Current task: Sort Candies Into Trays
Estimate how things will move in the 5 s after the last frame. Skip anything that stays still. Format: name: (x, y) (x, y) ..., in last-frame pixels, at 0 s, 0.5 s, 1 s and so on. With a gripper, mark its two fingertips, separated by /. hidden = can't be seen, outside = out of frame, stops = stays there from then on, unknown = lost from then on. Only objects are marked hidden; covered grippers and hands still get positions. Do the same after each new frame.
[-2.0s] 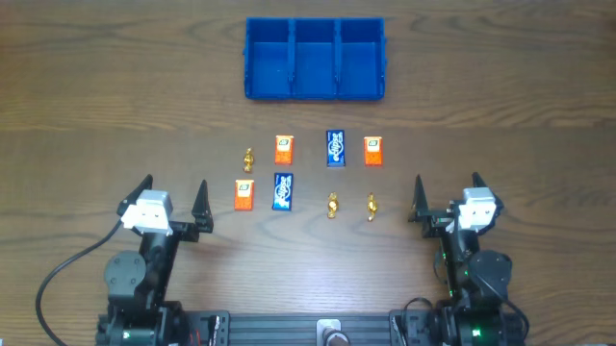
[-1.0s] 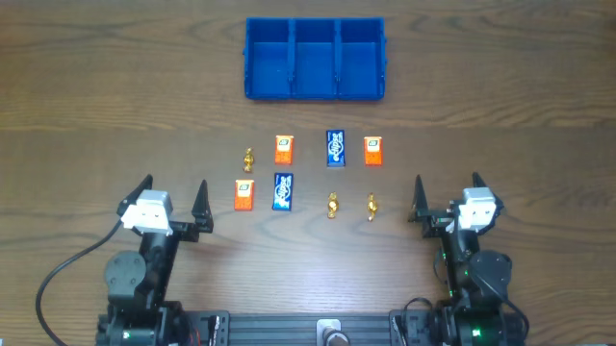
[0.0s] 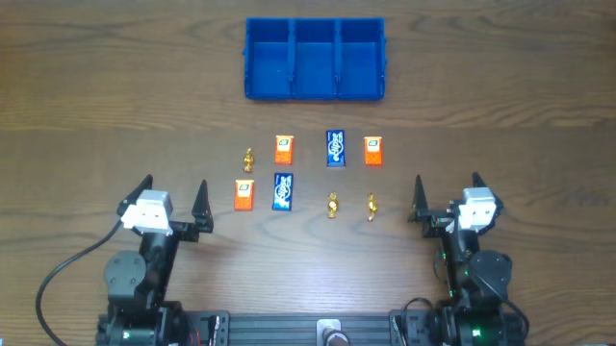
orange Tic Tac box: (244, 195) (244, 195) (244, 195) (244, 195) (244, 195) (244, 195) (244, 195) (244, 195) (246, 192) (249, 182) hidden
robot's left gripper: (153, 176)/(203, 182) (153, 176)/(203, 182) (153, 176)/(203, 182) (153, 176)/(203, 182) (153, 176)/(203, 182) (168, 146)/(219, 157) (223, 180)/(265, 185) (223, 191)/(264, 193) (233, 191)/(255, 193) (240, 189)/(254, 190) (255, 46)/(273, 46)

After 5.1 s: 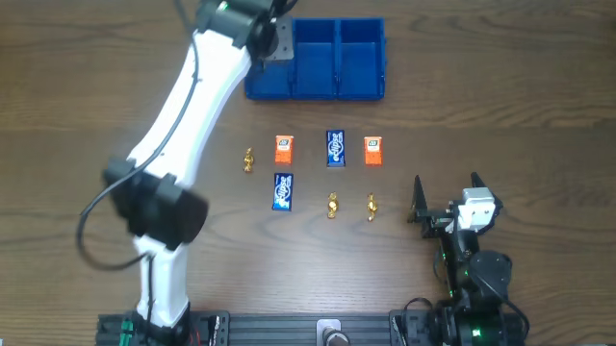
orange Tic Tac box: hidden (269, 56) (271, 70) (272, 78) (272, 78) hidden (272, 78) stops
orange Tic Tac box: (284, 150) (284, 150) (284, 150) hidden hidden hidden hidden hidden (268, 79) stops
robot's left gripper: (259, 43)/(276, 42) (256, 48)/(279, 48) (270, 72)/(311, 74) (268, 152)/(303, 153) (280, 154)/(295, 154) (277, 90)/(293, 90) (256, 58)/(272, 58) (268, 44)/(304, 45) (366, 150)/(401, 155) (360, 154)/(392, 157) (366, 156)/(381, 157)

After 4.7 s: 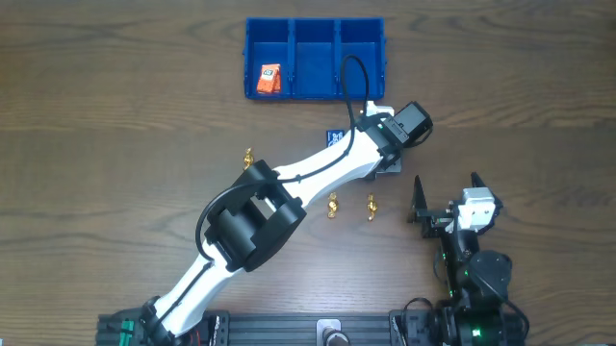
robot's left gripper: (362, 155)/(386, 157) (370, 151)/(385, 153) (315, 45)/(334, 44) (255, 43)/(271, 43) (252, 57)/(283, 57) (126, 71)/(187, 67) (128, 160)/(184, 163) (148, 178)/(198, 181) stops
robot's right gripper: (418, 177)/(471, 173) (418, 177)/(471, 173) (418, 177)/(471, 173) (418, 177)/(471, 173) (418, 177)/(471, 173) (418, 177)/(471, 173) (418, 177)/(471, 173) (418, 177)/(471, 173) (419, 176)/(472, 172) (433, 139)/(489, 141) (309, 142)/(360, 141)

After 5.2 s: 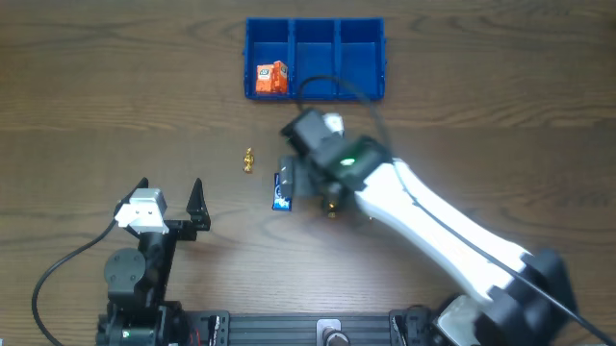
blue Eclipse pack: (283, 191) (283, 191) (283, 191) (283, 191) (287, 170) (306, 82) (313, 64) (316, 74) hidden (317, 76) (317, 76)
robot's right gripper: (286, 180)/(334, 178) (253, 190)/(299, 189) (260, 190)/(303, 192) (273, 191)/(295, 192) (278, 190)/(291, 191) (300, 52)/(315, 53) (307, 46)/(322, 46) (303, 50)/(331, 50) (318, 124)/(354, 123) (319, 153)/(351, 154) (331, 154)/(343, 154)

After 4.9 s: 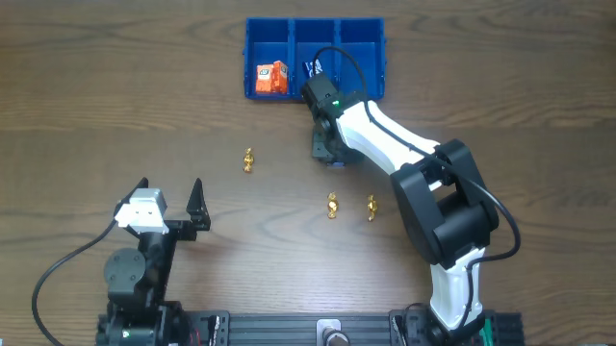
blue Eclipse pack: (335, 148) (330, 116) (325, 85) (318, 62) (304, 74) stops
robot's right gripper: (331, 154)/(342, 154) (337, 94)/(352, 95) (317, 50)/(331, 51) (313, 61)/(326, 61) (293, 60)/(323, 59) (229, 137)/(262, 131) (237, 157)/(262, 155) (247, 161)/(255, 161) (289, 76)/(296, 76) (355, 41)/(362, 42) (349, 61)/(366, 62)

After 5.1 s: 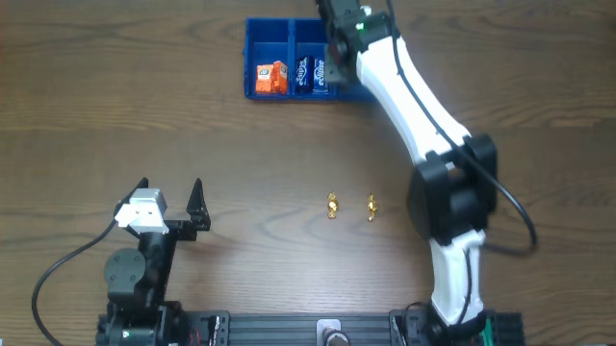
gold-wrapped candy: (332, 205) hidden hidden hidden hidden hidden hidden (355, 82) stops
robot's right gripper: (341, 71)/(362, 71) (322, 194)/(347, 193) (322, 206)/(345, 207) (327, 205)/(335, 205) (344, 94)/(352, 95) (357, 56)/(366, 56) (350, 55)/(373, 56) (364, 192)/(393, 194) (362, 205)/(385, 207) (366, 205)/(377, 206) (367, 138)/(374, 138)

